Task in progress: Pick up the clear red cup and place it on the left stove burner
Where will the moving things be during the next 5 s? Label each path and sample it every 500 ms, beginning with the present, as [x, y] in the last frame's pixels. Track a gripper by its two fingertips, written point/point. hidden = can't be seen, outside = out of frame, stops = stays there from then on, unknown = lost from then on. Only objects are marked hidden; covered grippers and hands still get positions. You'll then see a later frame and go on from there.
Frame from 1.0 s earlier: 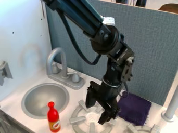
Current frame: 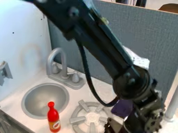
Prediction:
clear red cup: hidden hidden hidden hidden hidden [94, 129] [87, 112] [87, 108] [90, 109] [93, 110] [93, 112]
black robot gripper: [105, 132]/[120, 132] [103, 132]/[117, 132] [108, 132]/[122, 132] [108, 132]/[119, 132] [103, 132]/[109, 132] [96, 130]/[98, 130] [88, 116]/[90, 118] [88, 111]/[90, 113] [91, 112]/[93, 114] [94, 113]/[96, 115] [90, 111]/[97, 119]

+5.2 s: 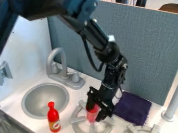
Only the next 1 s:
black robot gripper: [88, 109]/[97, 121] [84, 101]/[95, 114] [75, 98]/[86, 113]

